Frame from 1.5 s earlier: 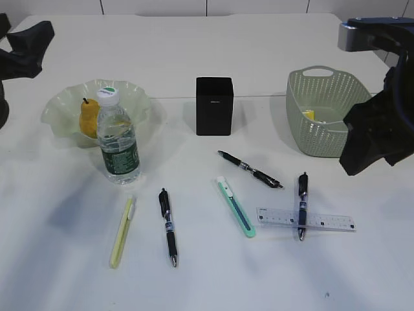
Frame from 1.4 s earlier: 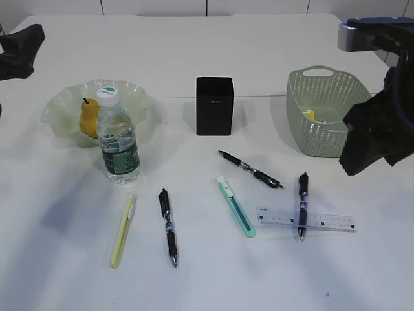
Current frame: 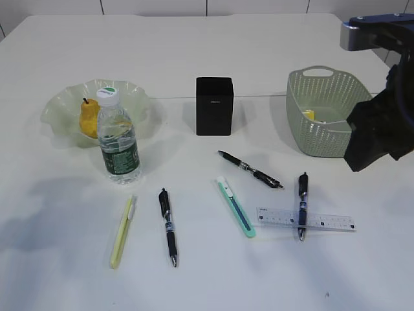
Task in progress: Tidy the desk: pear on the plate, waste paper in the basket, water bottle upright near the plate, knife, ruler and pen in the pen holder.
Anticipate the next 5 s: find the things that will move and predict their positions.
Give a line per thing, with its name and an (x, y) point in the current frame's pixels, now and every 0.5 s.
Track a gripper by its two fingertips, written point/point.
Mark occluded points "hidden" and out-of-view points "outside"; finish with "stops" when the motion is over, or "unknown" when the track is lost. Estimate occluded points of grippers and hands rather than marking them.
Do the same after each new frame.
robot's right gripper: (355, 163)/(388, 153) (354, 164)/(388, 154) (338, 167)/(370, 154) (294, 118)/(328, 107) (227, 136)/(256, 128) (217, 166)/(240, 159) (216, 185)/(238, 177) (215, 190)/(236, 182) stops

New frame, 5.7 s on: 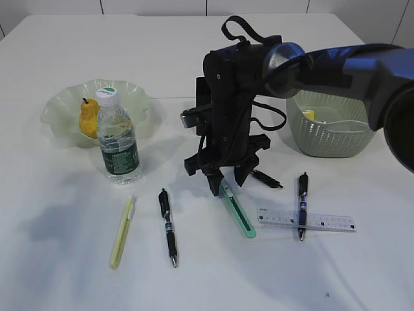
green utility knife: (236, 207) (237, 207) (237, 207) (233, 204) (221, 196) stops
robot's right gripper: (217, 190)/(237, 182) (220, 191)/(234, 186) (223, 191)/(229, 188) (221, 187)/(226, 185) (213, 163)/(214, 163) (206, 169)/(220, 164) (206, 182)/(220, 177) (207, 184)/(221, 180) stops

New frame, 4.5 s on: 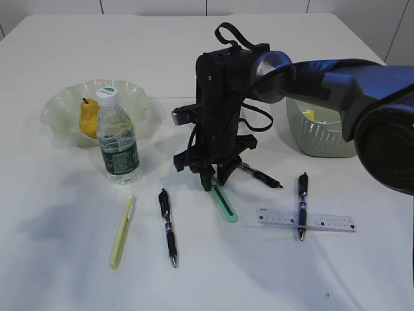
green utility knife: (219, 194) (219, 194) (220, 194) (215, 173) (238, 166) (277, 174) (275, 158) (240, 82) (239, 47) (226, 48) (220, 61)
robot's right gripper: (207, 184)/(220, 180) (207, 186)/(220, 181) (210, 184)/(216, 182) (206, 170)/(212, 168) (226, 156)/(232, 154) (259, 157)/(266, 155) (265, 148)/(272, 145) (232, 67)/(239, 65) (237, 31)/(243, 29) (223, 38)/(228, 37) (217, 52)/(222, 51)

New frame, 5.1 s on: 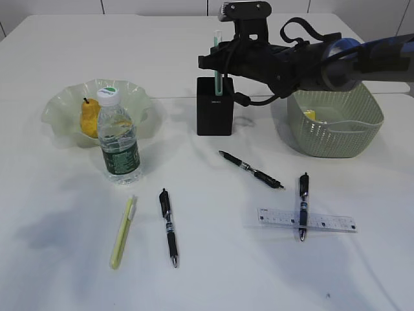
green utility knife: (219, 65) (219, 72) (216, 97) (208, 99) stops
robot's left gripper: outside outside outside outside outside outside outside (43, 232)/(72, 236) (77, 245)/(106, 248) (95, 245)/(123, 245) (104, 241)/(131, 241)
robot's right gripper: (217, 53)/(222, 52) (217, 55)/(223, 54) (215, 57)/(225, 55) (223, 61)/(234, 60) (256, 75)/(268, 70) (296, 86)/(309, 80) (318, 129)/(332, 123) (320, 140)/(335, 133) stops

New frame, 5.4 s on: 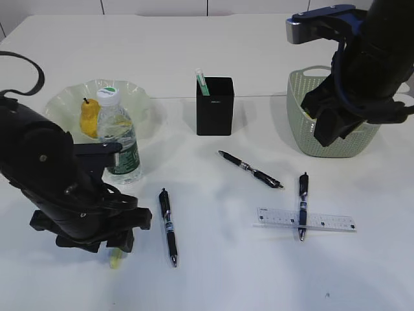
yellow pen: (123, 231) (123, 231) (123, 231) (121, 231) (120, 230) (131, 214) (147, 176) (160, 121) (176, 88) (182, 69) (185, 62)
robot's left gripper: (102, 247)/(128, 246) (105, 253)/(130, 253) (109, 255)/(132, 254) (113, 261)/(117, 261) (111, 262)/(114, 262) (122, 244)/(125, 244) (132, 206)/(134, 206) (147, 158)/(149, 158) (167, 128)/(170, 128) (177, 111)/(180, 111) (181, 103)/(183, 103)
robot's right gripper: (322, 139)/(336, 133) (322, 140)/(336, 133) (322, 140)/(336, 133) (322, 140)/(336, 133) (322, 140)/(336, 133) (322, 140)/(336, 133) (318, 138)/(332, 132) (286, 129)/(301, 126) (219, 74)/(232, 78) (194, 27)/(209, 37) (182, 19)/(203, 35)

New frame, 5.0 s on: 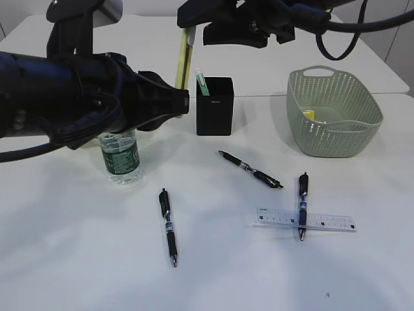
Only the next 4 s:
robot's left gripper: (181, 103)/(183, 103) (183, 99)/(185, 99) (183, 101)/(186, 101) (183, 102)/(185, 102) (178, 102)/(180, 102) (178, 102)/(180, 102) (175, 103)/(182, 103) (164, 102)/(192, 103) (161, 105)/(189, 106)
robot's right gripper: (182, 19)/(203, 35) (179, 15)/(199, 32) (165, 27)/(183, 40) (166, 27)/(182, 39) (167, 28)/(181, 38) (173, 32)/(181, 37) stops

